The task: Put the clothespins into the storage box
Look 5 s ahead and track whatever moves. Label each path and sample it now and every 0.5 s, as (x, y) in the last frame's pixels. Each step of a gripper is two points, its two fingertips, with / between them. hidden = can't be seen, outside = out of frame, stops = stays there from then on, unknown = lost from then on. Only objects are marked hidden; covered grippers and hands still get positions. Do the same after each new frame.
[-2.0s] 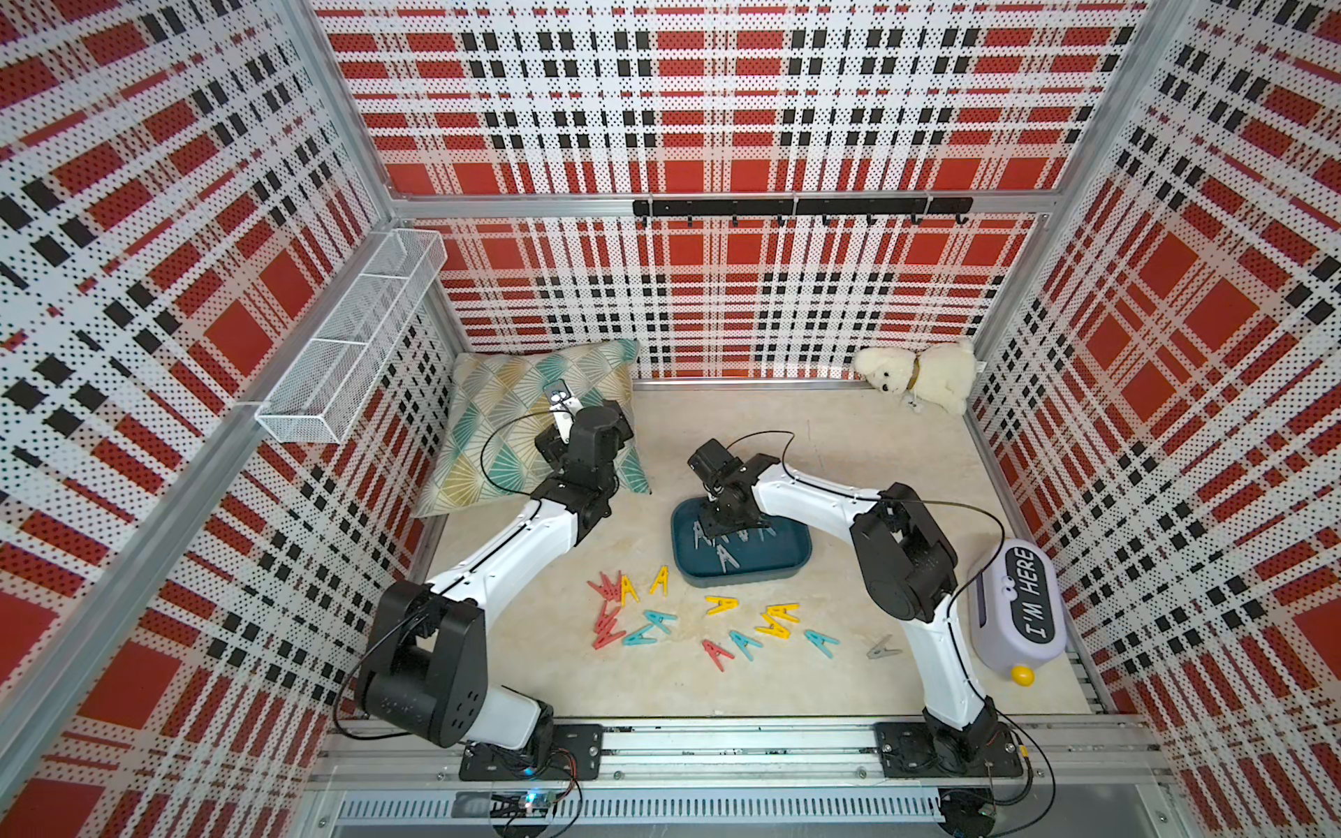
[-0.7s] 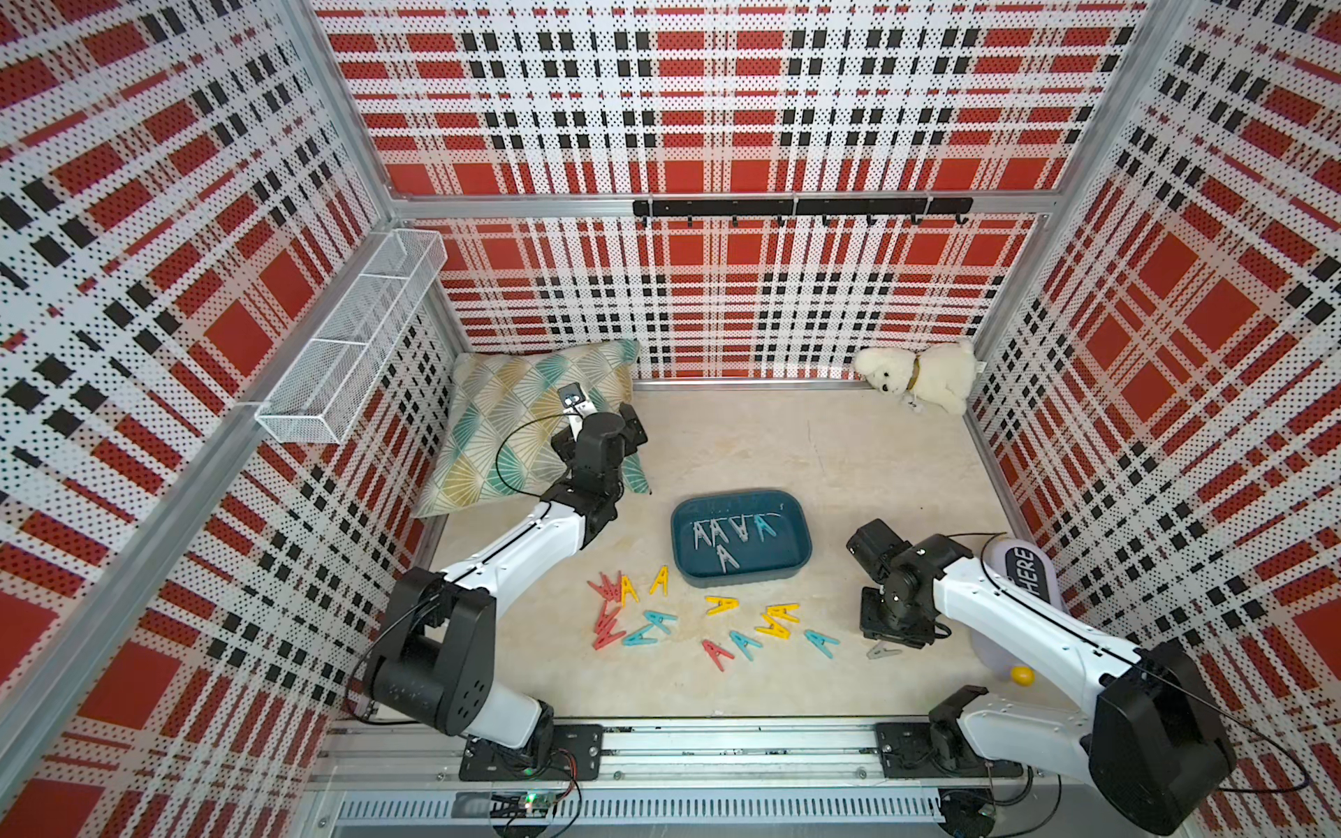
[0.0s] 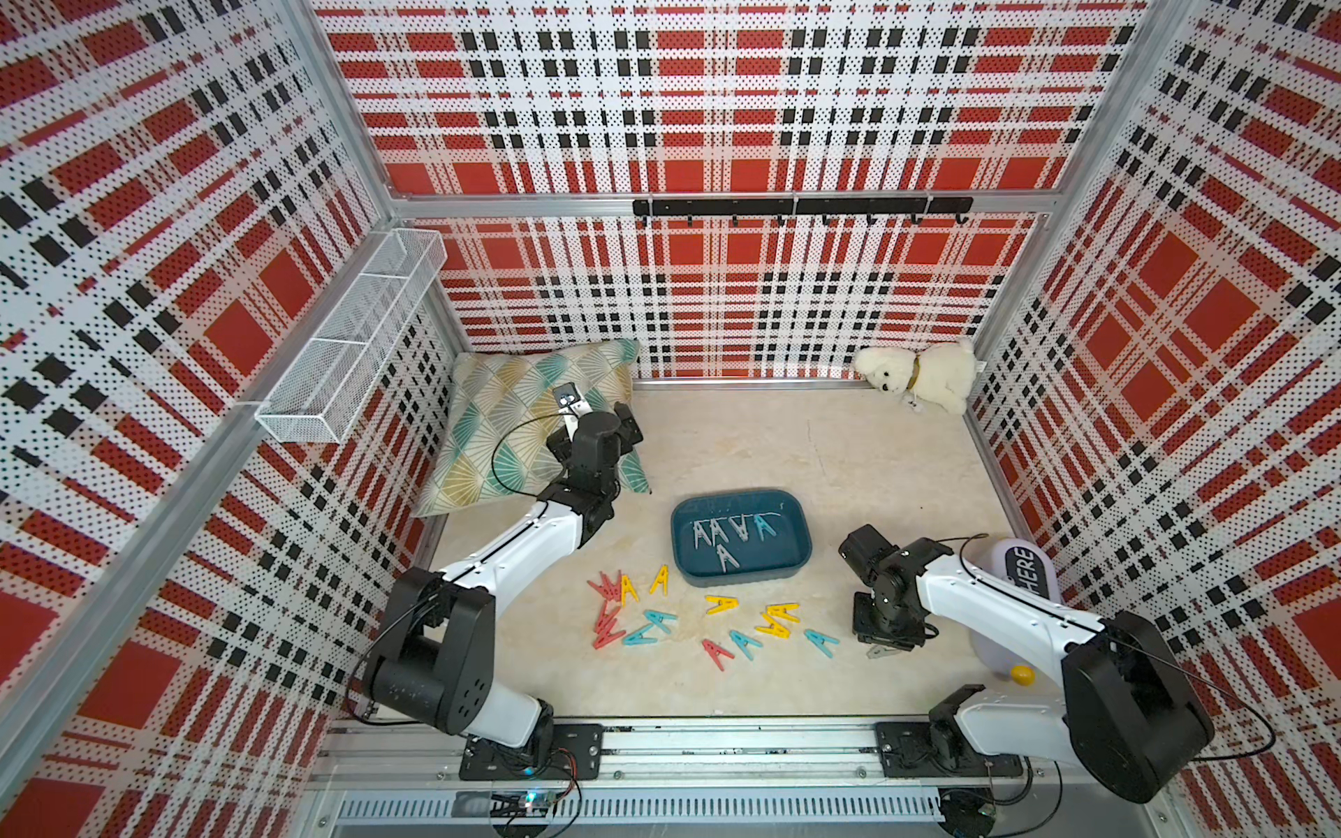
gray clothespin: (882, 649) (880, 652) (878, 654) (878, 654) (875, 654) (870, 654) (852, 611) (803, 540) (776, 528) (779, 545) (780, 550)
robot's right gripper: (869, 639)/(889, 643) (868, 642)/(888, 647) (862, 637)/(878, 641) (861, 638)/(878, 640) (863, 639)/(877, 642) (864, 640)/(871, 641) (854, 617)/(857, 617) (806, 495)/(809, 495) (759, 520)/(762, 519) (775, 543)/(777, 542) (769, 540)/(775, 538)

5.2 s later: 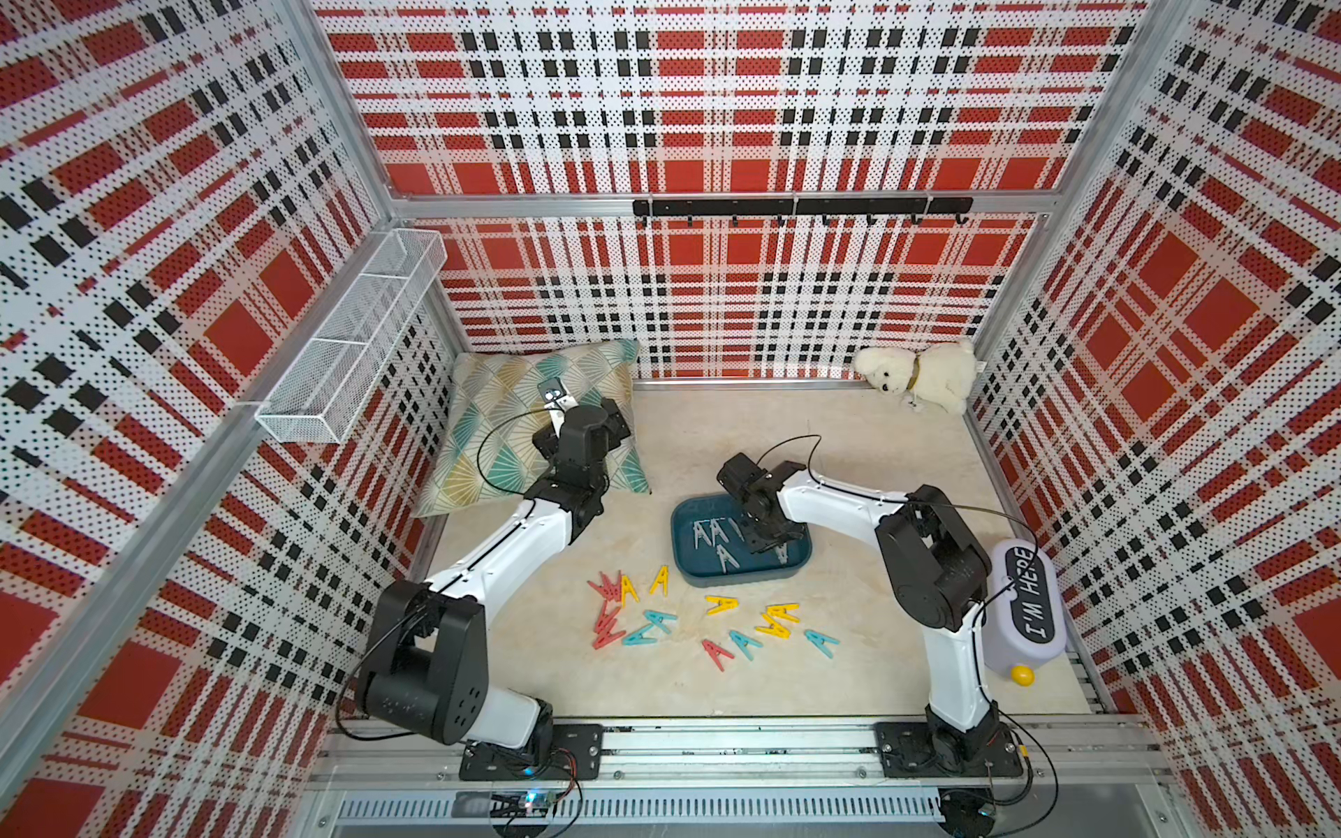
robot's right gripper: (766, 539)/(775, 535) (760, 507)/(776, 502) (828, 594)/(849, 591) (828, 642)/(849, 639) (832, 645)/(853, 641) (829, 646)/(848, 642) (821, 630)/(828, 628) (825, 621)/(829, 621) (782, 534)/(785, 533) (745, 546)/(748, 545) (746, 560)/(750, 559)

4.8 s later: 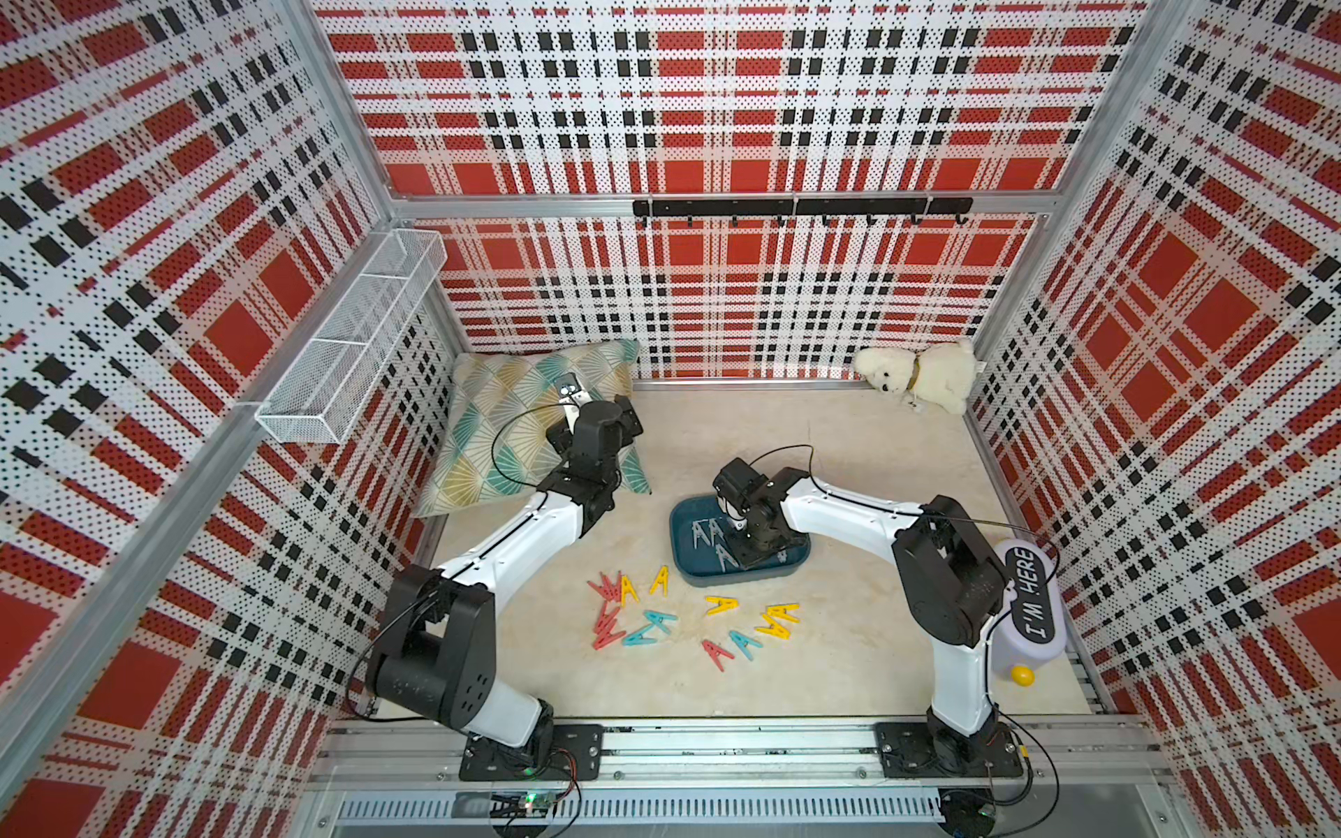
yellow clothespin: (782, 612) (782, 612) (782, 612) (782, 612) (782, 612) (782, 612) (782, 612) (779, 611) (772, 608) (769, 597) (772, 563)
robot's right gripper: (745, 557)/(749, 556) (746, 562)/(752, 559) (740, 556)/(753, 549) (788, 540)/(806, 534) (797, 605)/(815, 598) (785, 604)/(801, 594) (794, 610)/(811, 602) (795, 616)/(812, 608) (779, 613)/(794, 603) (779, 610)/(781, 608) (786, 586)/(790, 584)

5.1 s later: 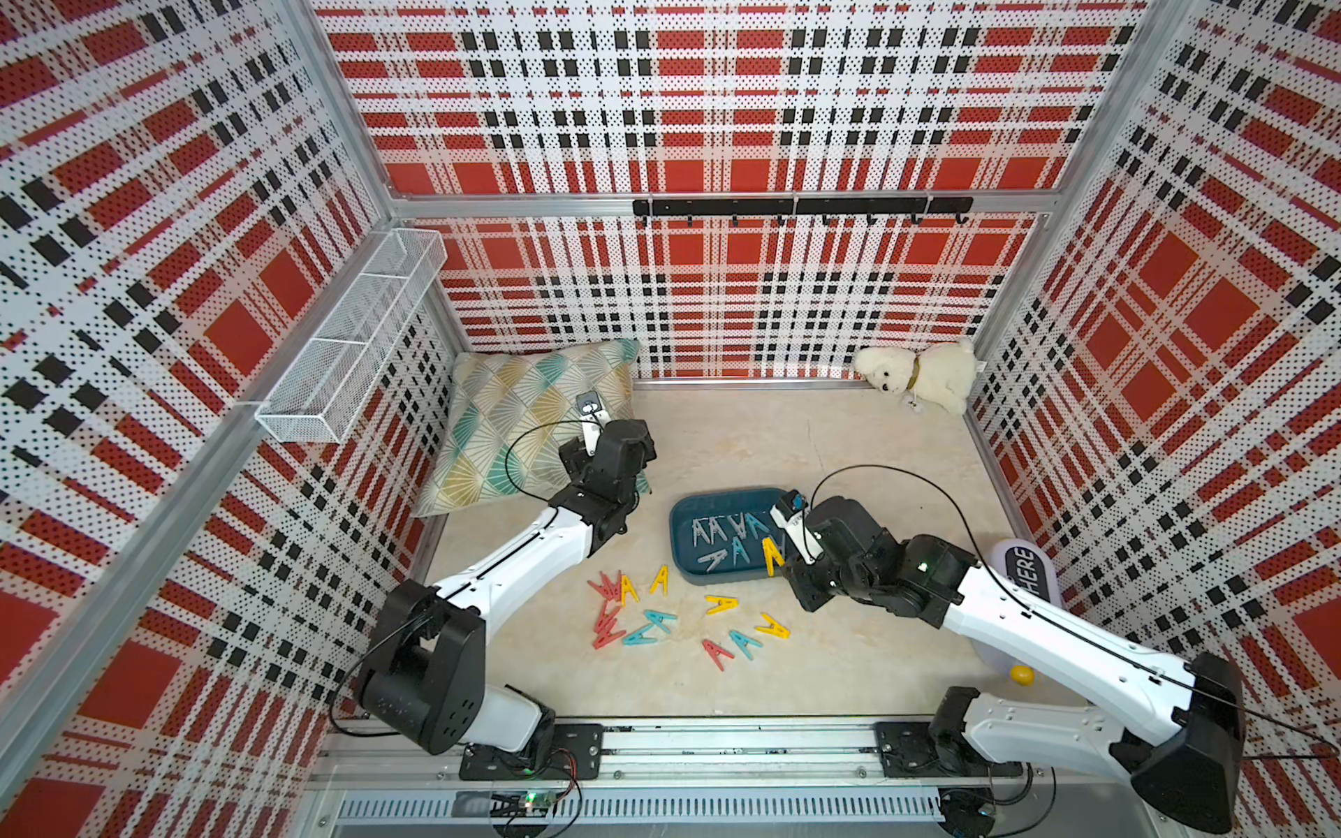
yellow clothespin: (773, 555) hidden hidden hidden (767, 524) stops
robot's left gripper: (579, 441)/(632, 424) (587, 472)/(640, 457) (588, 472)/(641, 457) (588, 471)/(641, 456) (590, 471)/(643, 456) (615, 537)/(654, 532) (632, 563)/(657, 563) (650, 559)/(676, 564) (641, 575)/(666, 580) (638, 588)/(659, 593) (644, 589)/(655, 591)
robot's right gripper: (784, 571)/(788, 569) (771, 541)/(775, 539) (777, 532)/(781, 530) (776, 528)/(783, 524) (775, 528)/(786, 522) (789, 455)/(807, 452) (780, 473)/(798, 470) (779, 482)/(797, 480) stops

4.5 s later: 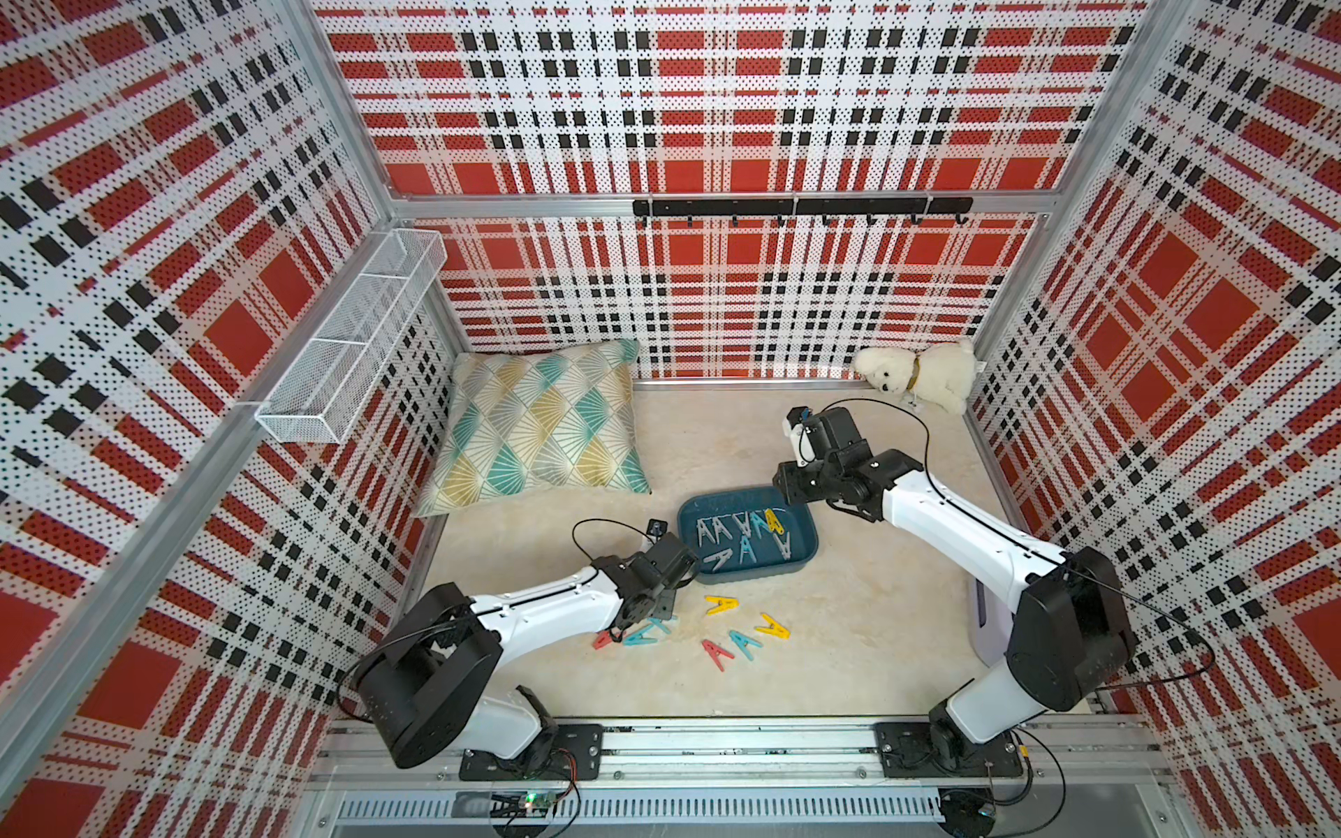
robot's left gripper: (638, 588)/(659, 593) (644, 589)/(655, 591) (649, 581)/(651, 581) (704, 499)/(706, 500) (735, 538)/(737, 539) (733, 538)/(741, 541) (726, 488)/(740, 492) (626, 533)/(641, 530) (630, 589)/(648, 585) (628, 598)/(645, 592) (628, 599)/(642, 595)
robot's right gripper: (775, 482)/(791, 479) (774, 483)/(791, 481) (776, 488)/(793, 485) (797, 484)/(814, 483) (811, 492)/(829, 491) (811, 491)/(829, 491) (806, 488)/(833, 487) (812, 475)/(850, 474) (805, 474)/(842, 473) stops

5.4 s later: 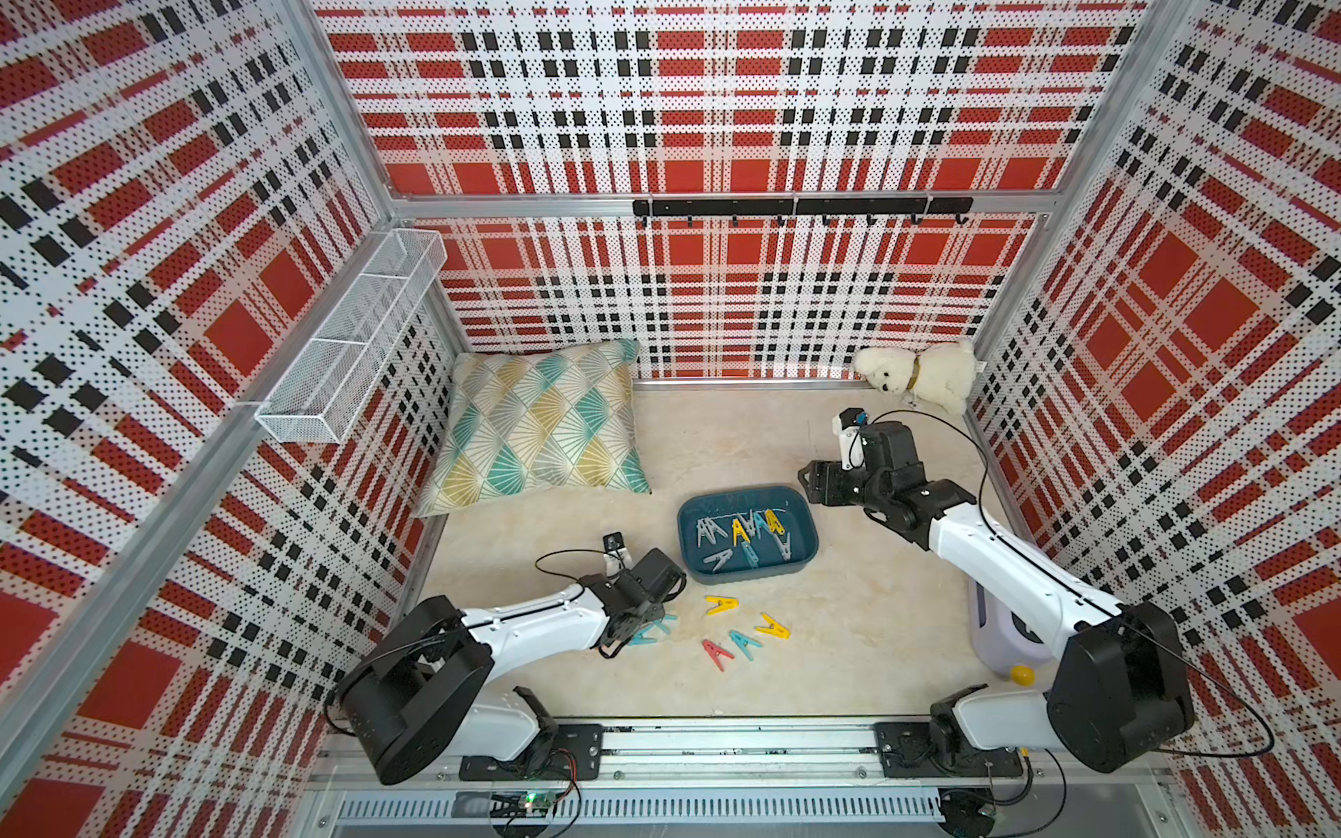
robot's left gripper: (632, 600)/(637, 599) (654, 574)/(657, 574) (726, 510)/(729, 510) (728, 527)/(731, 527) (737, 525)/(744, 526) (734, 507)/(749, 507) (619, 547)/(635, 543) (613, 574)/(628, 570) (620, 577)/(627, 575) (636, 560)/(640, 559) (732, 473)/(736, 473)

